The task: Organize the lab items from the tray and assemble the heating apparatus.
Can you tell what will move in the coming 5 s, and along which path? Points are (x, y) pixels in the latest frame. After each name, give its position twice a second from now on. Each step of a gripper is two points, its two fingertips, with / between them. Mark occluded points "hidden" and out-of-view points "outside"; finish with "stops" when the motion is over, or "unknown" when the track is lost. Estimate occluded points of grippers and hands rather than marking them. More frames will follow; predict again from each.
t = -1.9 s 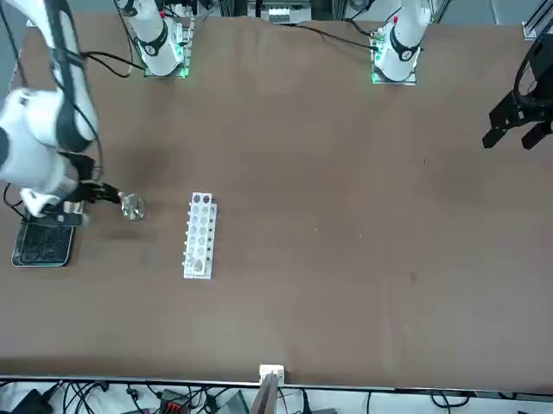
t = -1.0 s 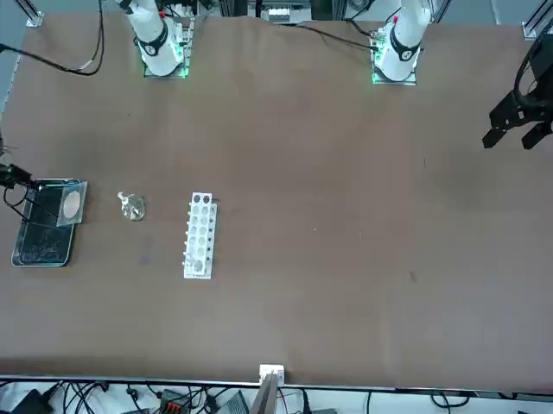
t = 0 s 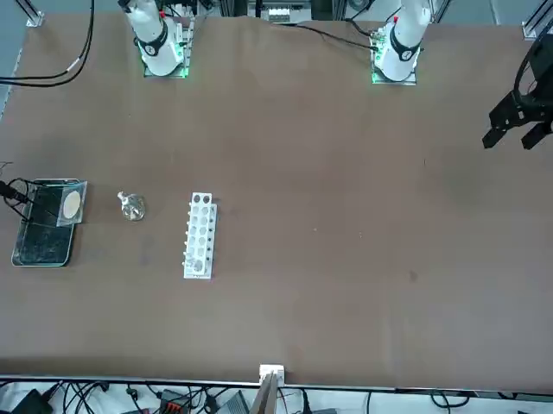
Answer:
black wire tripod stand: (29, 203) (29, 203) (29, 203) (28, 203) (28, 202) (28, 202) (23, 199) (14, 195) (5, 196) (28, 201) (63, 200)
left gripper: (28, 202)/(29, 198) (29, 202)/(30, 198) (31, 204)/(32, 199) (32, 204)/(33, 200) (33, 204)/(34, 200) (34, 204)/(35, 200) (28, 202)/(30, 199) (19, 199)/(20, 196) (8, 199)/(10, 195) (32, 206)/(34, 203) (67, 206)/(68, 202)

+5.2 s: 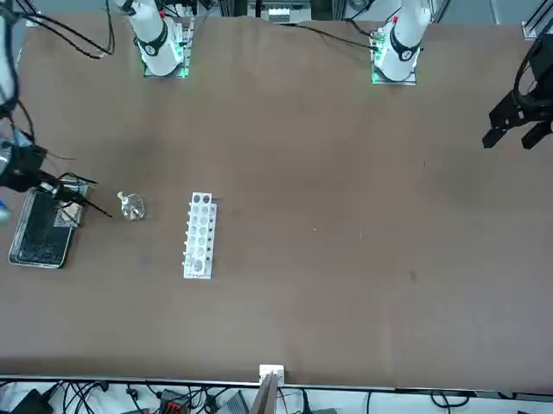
black wire tripod stand: (80, 198) (109, 192) (115, 192) (118, 196) (121, 198) (124, 199) (126, 200) stops
left gripper: (84, 204)/(86, 200) (117, 197)/(118, 193) (124, 197)/(127, 193) (127, 201)/(130, 198) (130, 204)/(132, 201) (132, 205)/(135, 202) (134, 206)/(137, 202) (136, 207)/(138, 203) stops

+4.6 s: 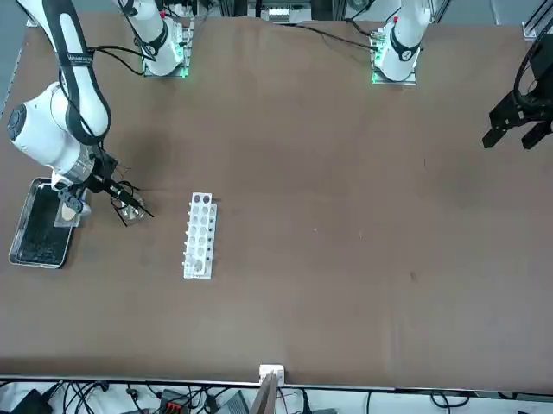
left gripper: (137, 208)/(140, 204) (136, 211)/(140, 205) (130, 211)/(134, 206) (105, 203)/(109, 198) (73, 197)/(77, 191) (64, 200)/(67, 194) (73, 208)/(74, 201) (81, 216)/(81, 209) (90, 216)/(90, 210) stops

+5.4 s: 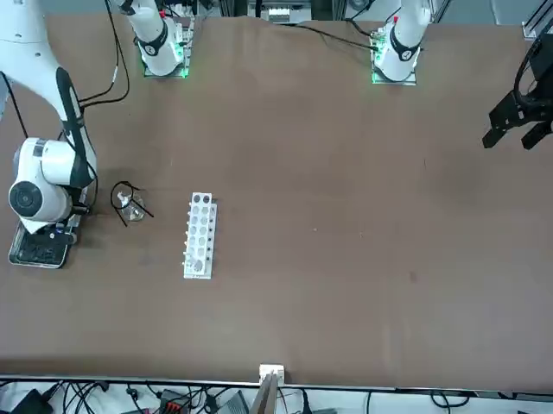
wire gauze with white centre: (71, 206) (71, 206) (71, 206) (70, 207) (67, 208) (66, 208) (63, 208) (53, 207) (36, 207) (23, 208) hidden
left gripper: (89, 213)/(89, 207) (89, 211)/(89, 208) (88, 211)/(88, 208) (87, 213)/(87, 210) (85, 214)/(85, 210) (83, 214)/(83, 210) (77, 213)/(77, 210) (64, 210)/(64, 207) (47, 208)/(47, 204) (41, 207)/(41, 203) (59, 206)/(59, 201)

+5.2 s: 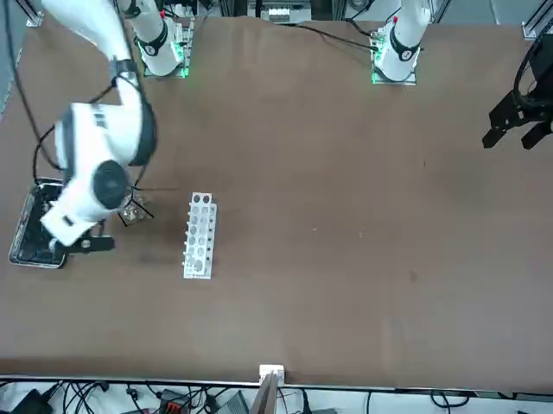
wire gauze with white centre: hidden (84, 203) (99, 194) (105, 192) (110, 191) (115, 192) (117, 192) stops
left gripper: (67, 205)/(67, 200) (82, 199)/(82, 195) (104, 191)/(104, 188) (109, 189)/(109, 186) (115, 189)/(115, 185) (120, 190)/(120, 186) stops

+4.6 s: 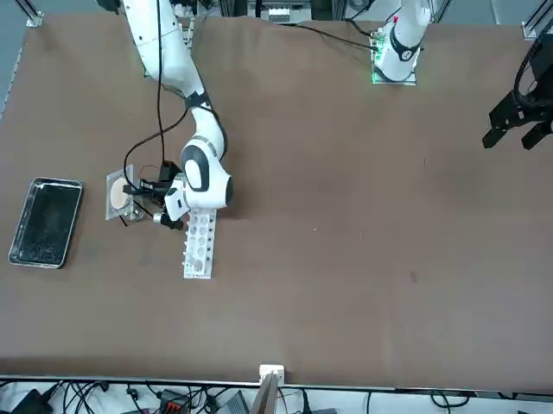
left gripper: (124, 191)/(124, 187) (124, 190)/(124, 186) (124, 189)/(124, 186) (123, 188)/(123, 184) (123, 186)/(123, 182) (122, 186)/(122, 182) (123, 187)/(123, 181) (127, 187)/(127, 181) (130, 188)/(130, 181) (119, 177)/(120, 170) (111, 171)/(112, 163)

